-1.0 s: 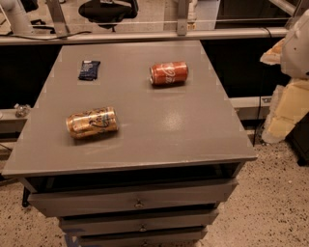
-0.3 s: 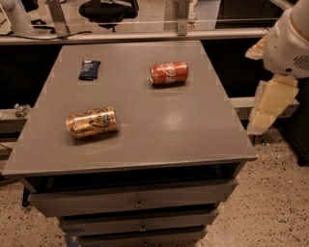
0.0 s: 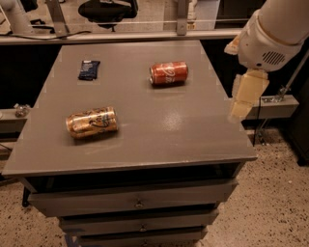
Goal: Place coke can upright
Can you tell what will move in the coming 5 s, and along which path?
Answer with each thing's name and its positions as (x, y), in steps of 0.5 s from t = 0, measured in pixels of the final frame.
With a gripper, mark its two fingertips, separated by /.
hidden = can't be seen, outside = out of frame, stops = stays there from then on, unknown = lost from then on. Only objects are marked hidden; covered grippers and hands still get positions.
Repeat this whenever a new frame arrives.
red Coca-Cola can: (169, 73) (169, 73) (169, 73) (169, 73) (169, 73) (169, 73) (169, 73) (171, 72) (175, 68) (180, 60) (186, 52)
robot gripper: (235, 120)/(226, 50) (211, 106)/(202, 46) (192, 97)/(182, 43) (181, 94)/(172, 43) (170, 90)/(161, 42) (169, 90)/(162, 50) (167, 86)/(164, 61) (169, 83)/(167, 61) (172, 79)/(171, 57) (175, 70)/(175, 50) (178, 61)/(179, 42)

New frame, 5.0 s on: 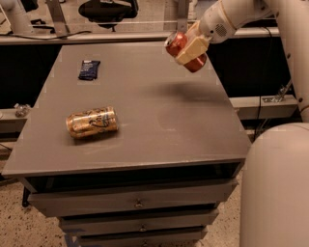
red Coca-Cola can: (186, 52) (187, 49) (186, 49) (185, 52) (183, 60) (181, 69) (182, 77) (184, 79) (185, 80) (186, 77) (186, 77)
robot gripper: (178, 61)/(179, 42) (178, 57)/(179, 39) (176, 56)/(179, 38) (175, 59)/(178, 41) (173, 67)/(178, 49) (171, 75)/(178, 57) (172, 82)/(179, 65) (174, 84)/(181, 67) (174, 84)/(182, 68) (179, 89)/(191, 69) (190, 101)/(212, 65)

